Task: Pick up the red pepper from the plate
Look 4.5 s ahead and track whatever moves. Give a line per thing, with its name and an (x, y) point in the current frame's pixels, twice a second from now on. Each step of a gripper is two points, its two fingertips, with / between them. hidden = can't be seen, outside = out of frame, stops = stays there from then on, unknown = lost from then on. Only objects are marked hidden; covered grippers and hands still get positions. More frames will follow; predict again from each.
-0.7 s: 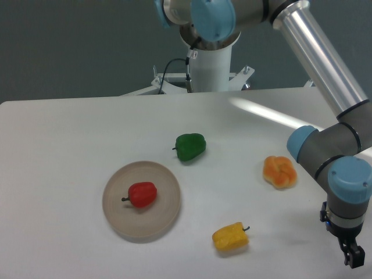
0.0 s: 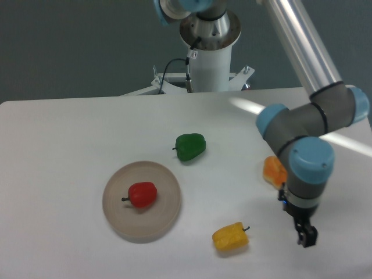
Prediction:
red pepper: (142, 195) (142, 195) (142, 195) (142, 195) (142, 195) (142, 195) (142, 195) (142, 195) (151, 193) (189, 189)
robot gripper: (308, 245)/(295, 224) (234, 218)/(222, 198) (178, 200)/(167, 181) (154, 198)/(143, 178) (151, 202)/(139, 182) (151, 205)/(139, 185) (150, 208)/(139, 188) (149, 207)/(138, 189) (159, 204)/(150, 188) (200, 200)/(189, 183)

